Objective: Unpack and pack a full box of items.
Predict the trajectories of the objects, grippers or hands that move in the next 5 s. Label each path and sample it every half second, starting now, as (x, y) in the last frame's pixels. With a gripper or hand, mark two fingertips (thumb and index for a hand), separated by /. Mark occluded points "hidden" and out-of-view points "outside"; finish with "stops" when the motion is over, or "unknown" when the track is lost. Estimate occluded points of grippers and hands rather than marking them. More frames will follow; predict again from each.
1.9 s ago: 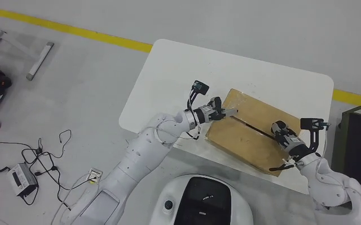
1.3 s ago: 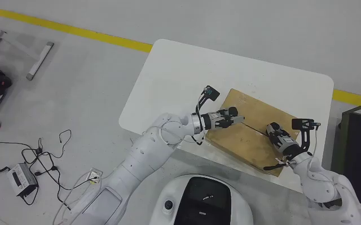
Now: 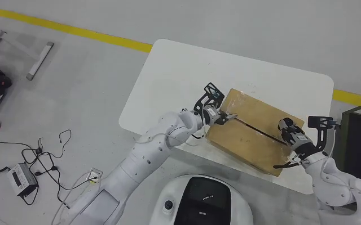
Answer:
left gripper: (237, 115)/(224, 103) (230, 105)/(227, 97) (237, 104)/(235, 100) (235, 108)/(222, 101) (233, 110)/(213, 101) (228, 107)/(220, 102) (229, 104)/(220, 97) (238, 106)/(227, 96) (246, 113)/(235, 102) (254, 128)/(243, 114) (261, 146)/(246, 118)
right gripper: (280, 121)/(285, 119) (277, 121)/(281, 119) (270, 121)/(275, 119) (263, 121)/(268, 119) (258, 120)/(262, 118) (257, 119)/(261, 117) (255, 118)/(259, 116) (253, 117)/(258, 114) (269, 114)/(274, 112) (298, 125)/(303, 123) (296, 128)/(301, 125)

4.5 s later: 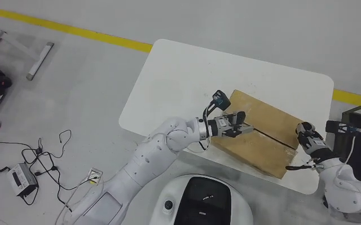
brown cardboard box: (258, 133) (259, 136) (261, 137) (262, 139) (262, 140) (262, 140) (262, 140) (264, 140) (268, 139) stops
left gripper: (254, 128)/(243, 114) (261, 146)/(246, 118) (262, 138)/(246, 110) (263, 130)/(246, 102) (248, 111)/(226, 87) (226, 101)/(202, 82) (223, 106)/(199, 88) (225, 110)/(201, 92) (227, 115)/(204, 96) (228, 115)/(206, 96) (230, 116)/(208, 97)
right gripper: (298, 125)/(303, 123) (296, 128)/(301, 125) (289, 127)/(294, 125) (283, 126)/(288, 124) (276, 123)/(285, 121) (257, 125)/(273, 119) (245, 126)/(258, 120) (252, 126)/(259, 122) (261, 127)/(268, 125) (261, 128)/(281, 125) (272, 129)/(299, 126)
human hand: outside outside outside outside outside (125, 53)/(134, 56) (78, 106)/(86, 106) outside outside outside outside

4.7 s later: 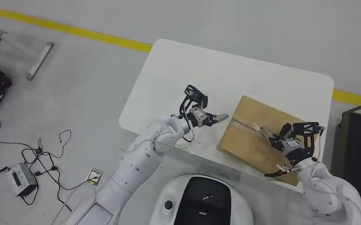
left gripper: (228, 115)/(206, 97) (230, 117)/(208, 98) (227, 114)/(204, 95) (206, 94)/(180, 81) (198, 86)/(170, 77) stops
right gripper: (261, 128)/(286, 125) (279, 129)/(307, 127) (285, 127)/(310, 126) (250, 115)/(255, 112) (251, 118)/(255, 115) (271, 131)/(276, 129) (286, 136)/(291, 134) (276, 124)/(281, 122) (259, 124)/(263, 122) (274, 135)/(279, 133) (277, 139)/(282, 137)

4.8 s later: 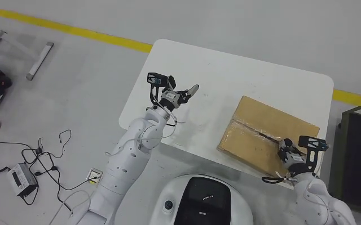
brown cardboard box: (269, 139) (269, 139) (269, 139) (269, 139) (270, 140) (271, 140) (263, 137) (242, 126) (230, 120) stops
left gripper: (199, 85)/(171, 76) (199, 85)/(171, 76) (199, 85)/(171, 76) (199, 85)/(171, 76) (199, 85)/(171, 76) (199, 85)/(171, 76) (199, 85)/(171, 76) (199, 85)/(171, 76) (193, 83)/(164, 73) (186, 82)/(155, 71) (184, 82)/(152, 71)
right gripper: (281, 142)/(286, 140) (271, 136)/(276, 133) (261, 129)/(266, 127) (252, 123)/(256, 120) (288, 140)/(292, 138) (324, 157)/(329, 155) (326, 157)/(331, 155) (282, 133)/(285, 130) (290, 119)/(295, 118) (323, 114)/(331, 114) (335, 111)/(350, 112)

